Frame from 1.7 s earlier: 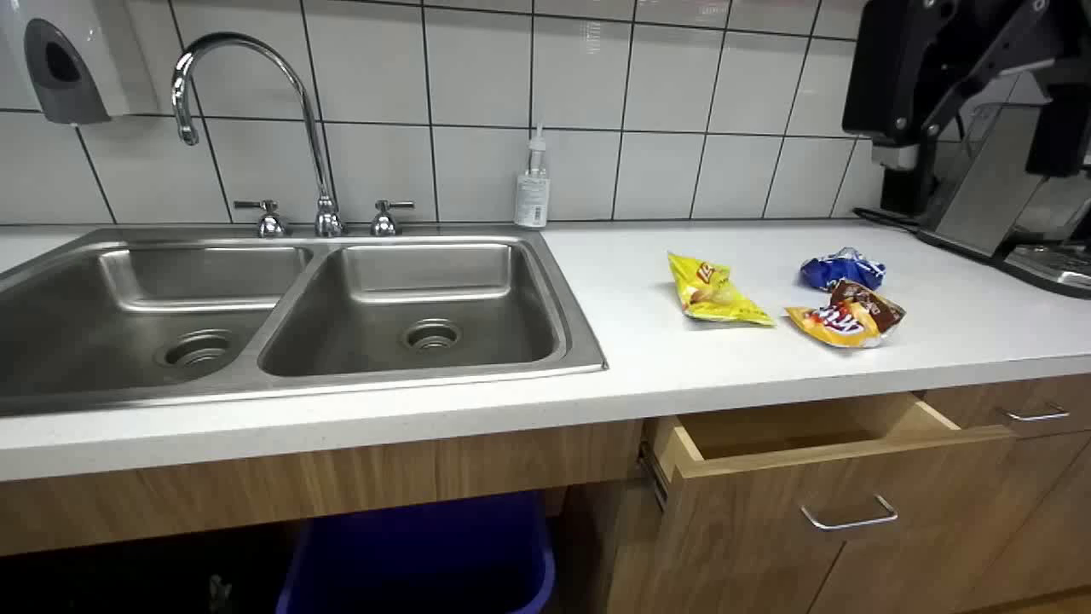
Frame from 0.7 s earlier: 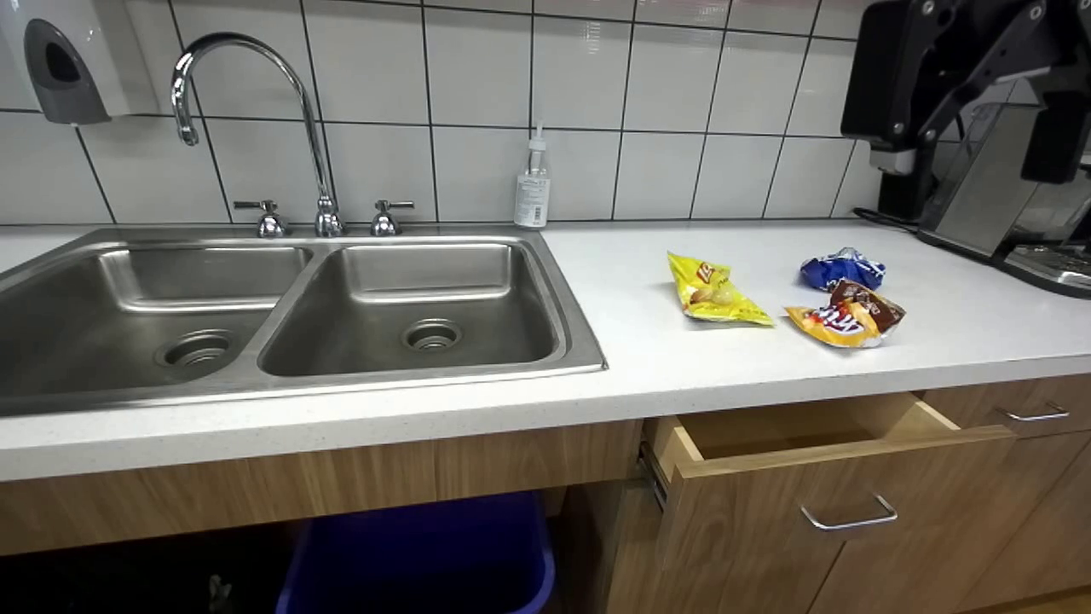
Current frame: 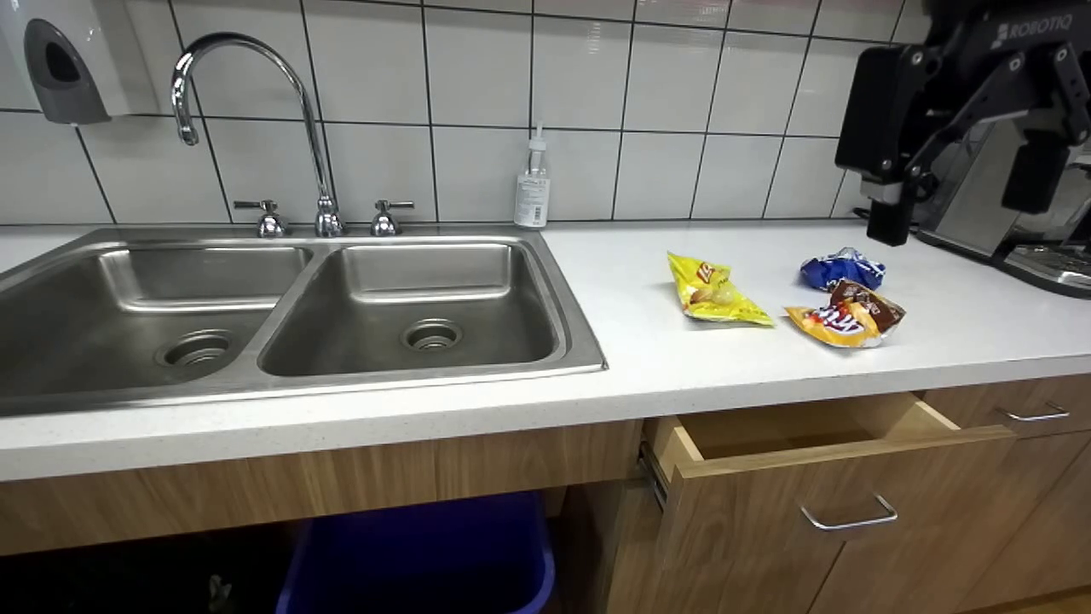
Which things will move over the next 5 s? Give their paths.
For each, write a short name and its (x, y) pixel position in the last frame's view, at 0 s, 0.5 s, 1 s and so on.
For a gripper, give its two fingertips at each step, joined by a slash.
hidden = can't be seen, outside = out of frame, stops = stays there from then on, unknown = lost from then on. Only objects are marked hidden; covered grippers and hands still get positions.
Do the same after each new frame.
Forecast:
gripper: (1008, 205)/(888, 236) (1006, 226)/(890, 251) (1010, 237)/(902, 260) (1001, 259)/(898, 280) (992, 288)/(896, 308) (983, 323)/(895, 343) (963, 351)/(881, 370) (947, 381)/(870, 399) (933, 401)/(860, 419) (908, 409)/(839, 426) (881, 413)/(816, 428)

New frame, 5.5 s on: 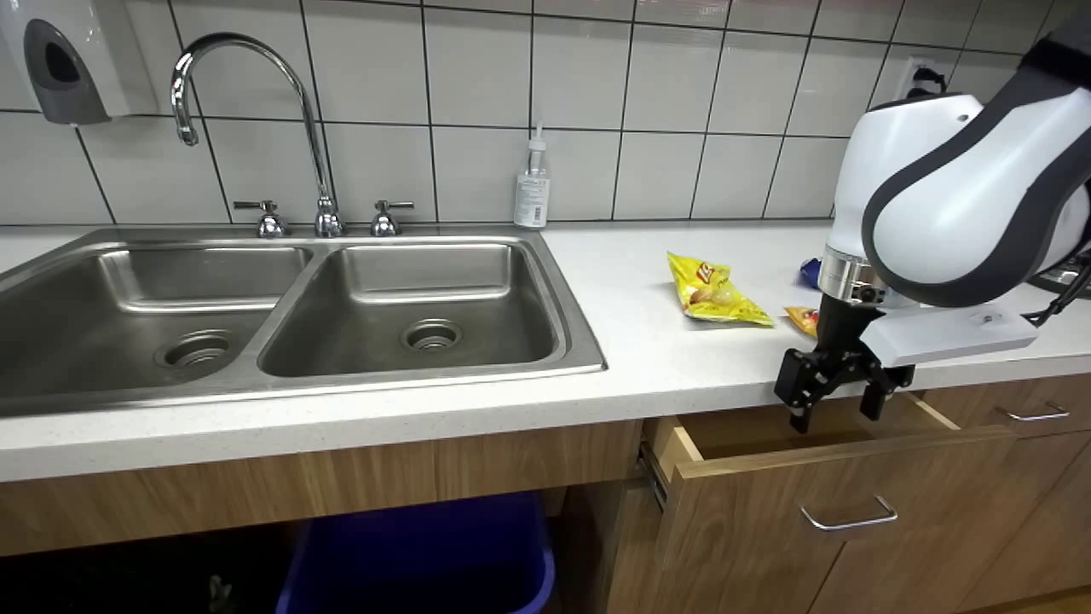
wooden drawer: (818, 474) (818, 474) (818, 474) (824, 480) (834, 490) (851, 507) stops
gripper: (863, 415)/(801, 430) (855, 422)/(794, 438) (861, 433)/(799, 449) (874, 443)/(809, 457) (910, 461)/(838, 474) (971, 503)/(888, 515) (988, 507)/(902, 518) (986, 502)/(901, 513) (987, 501)/(902, 511) (974, 484)/(891, 493) (963, 483)/(882, 492)

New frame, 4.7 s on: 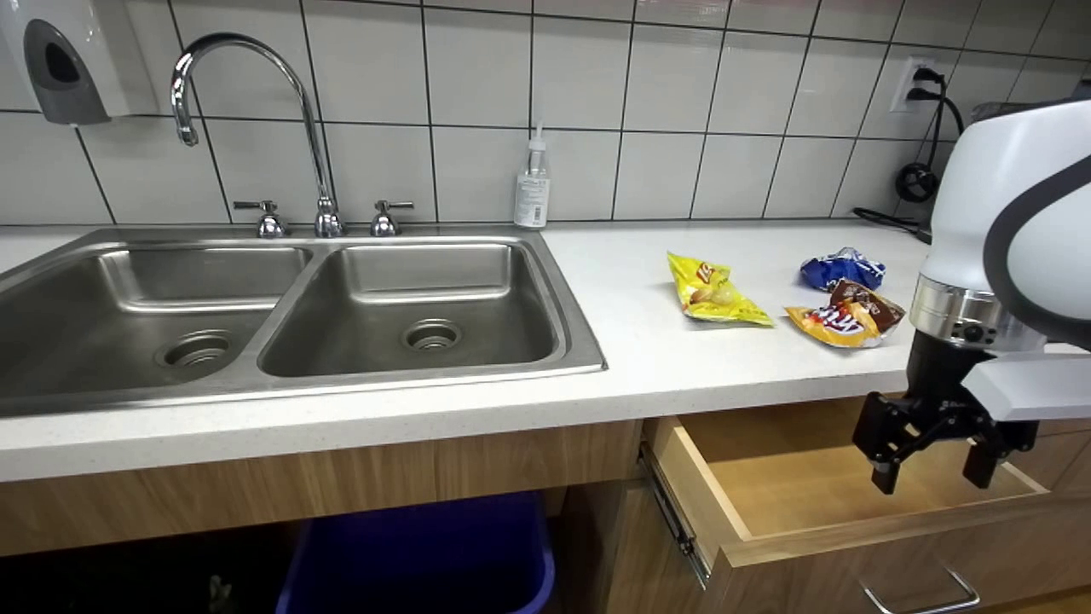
wooden drawer: (852, 508) (852, 508) (852, 508) (857, 512) (865, 518) (874, 526) (880, 532) stops
gripper: (968, 481)/(885, 490) (964, 490)/(882, 500) (965, 500)/(884, 511) (966, 503)/(885, 514) (984, 521)/(900, 533) (1014, 548)/(926, 561) (1038, 566)/(947, 581) (1042, 541)/(948, 556) (1031, 487)/(935, 499) (1019, 432)/(920, 442) (1018, 421)/(918, 429)

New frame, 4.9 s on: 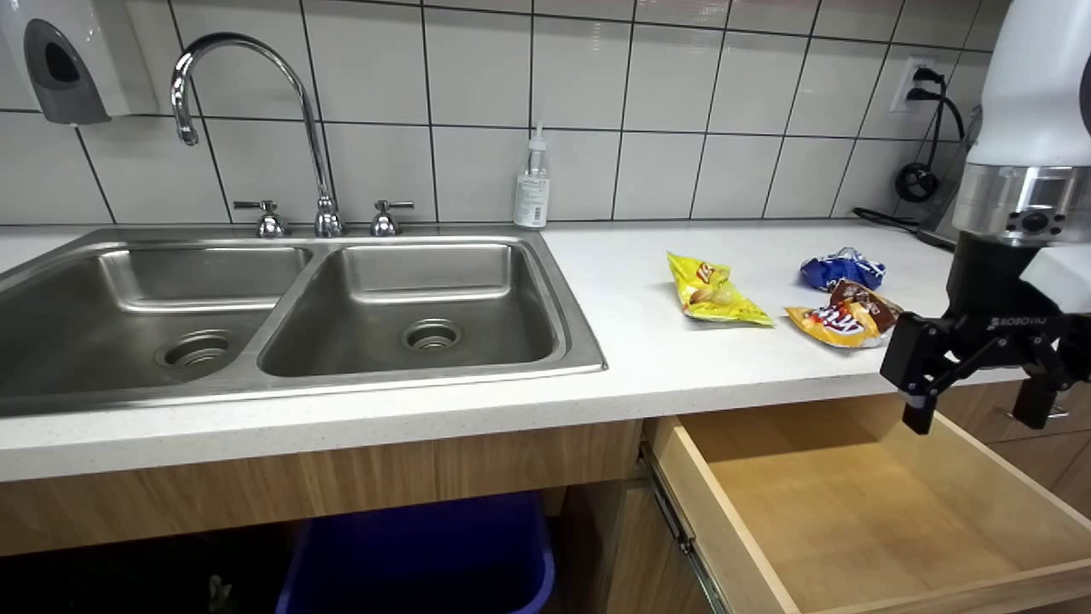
gripper: (1018, 421)/(918, 429) (1014, 418)/(916, 427) (992, 383)/(901, 392) (952, 353)/(870, 363) (906, 331)/(832, 340) (865, 315)/(798, 321) (831, 300)/(769, 304) (803, 292)/(743, 294) (779, 288)/(722, 290) (763, 284)/(708, 286) (751, 282)/(698, 283)

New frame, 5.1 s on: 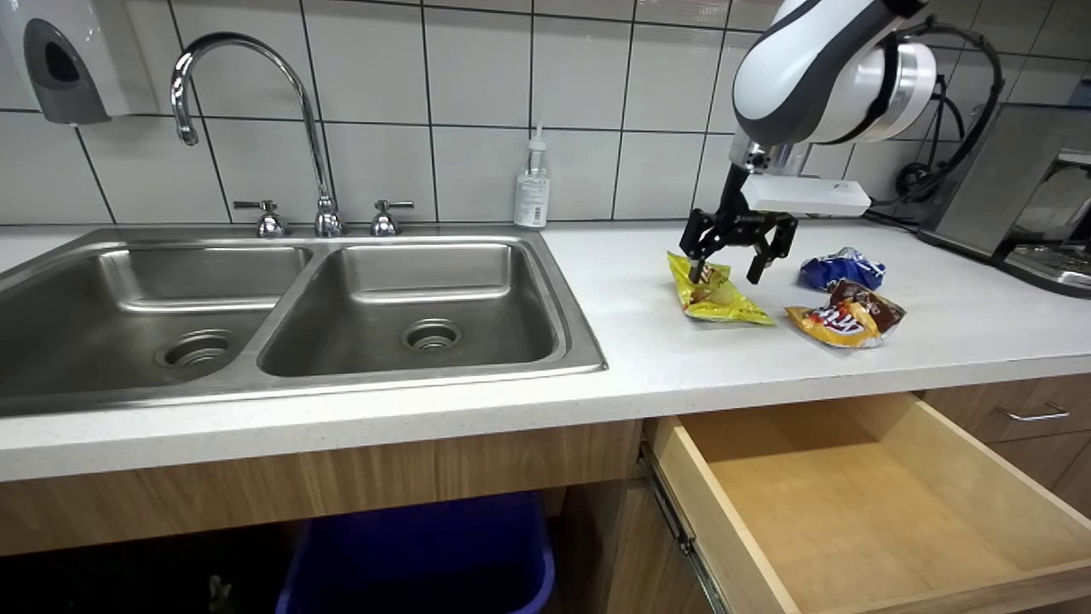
yellow chip bag: (713, 293) (713, 293) (712, 293) (709, 293) (708, 293) (706, 291) (717, 295) (740, 304) (770, 318) (806, 340) (840, 375)
gripper: (749, 281)/(696, 282) (744, 279)/(692, 280) (727, 282)/(700, 283) (713, 284)/(712, 284) (711, 284)/(711, 284) (708, 279)/(707, 279) (719, 283)/(719, 283) (742, 292)/(742, 292) (773, 305)/(773, 305) (807, 324)/(806, 324) (841, 358)/(841, 358)

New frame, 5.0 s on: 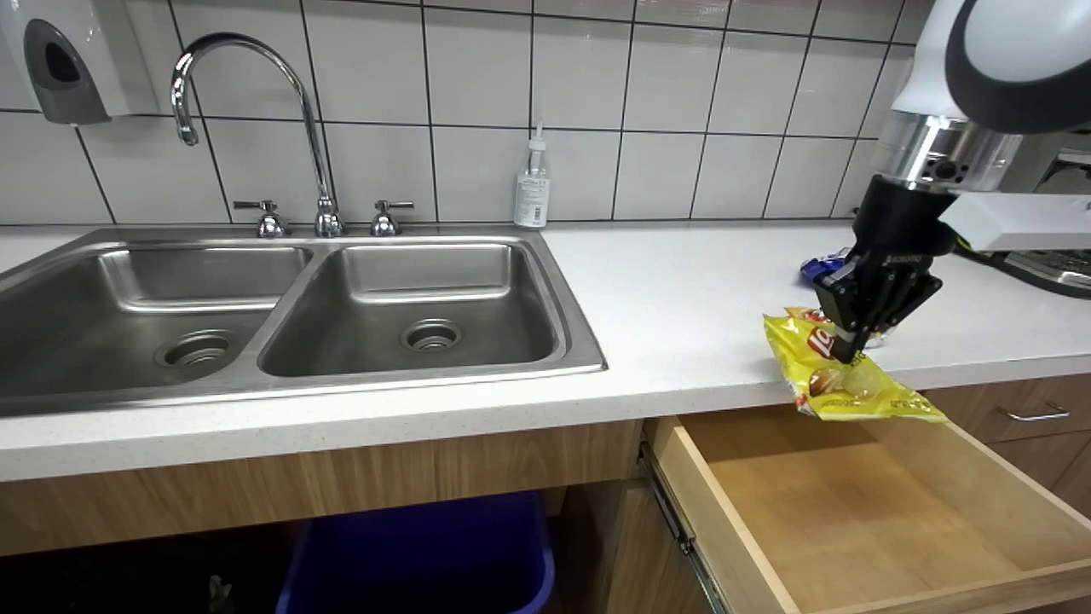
yellow chip bag: (840, 375) (858, 410) (862, 435) (859, 461) (848, 496) (817, 532) (806, 544) stops
gripper: (841, 358)/(841, 358) (857, 391)/(857, 391) (859, 413)/(858, 413) (855, 438)/(855, 439) (849, 466)/(849, 466) (848, 473)/(841, 477) (856, 449)/(814, 468) (854, 408)/(794, 431) (846, 366)/(785, 385) (847, 327)/(785, 339) (858, 296)/(790, 300)

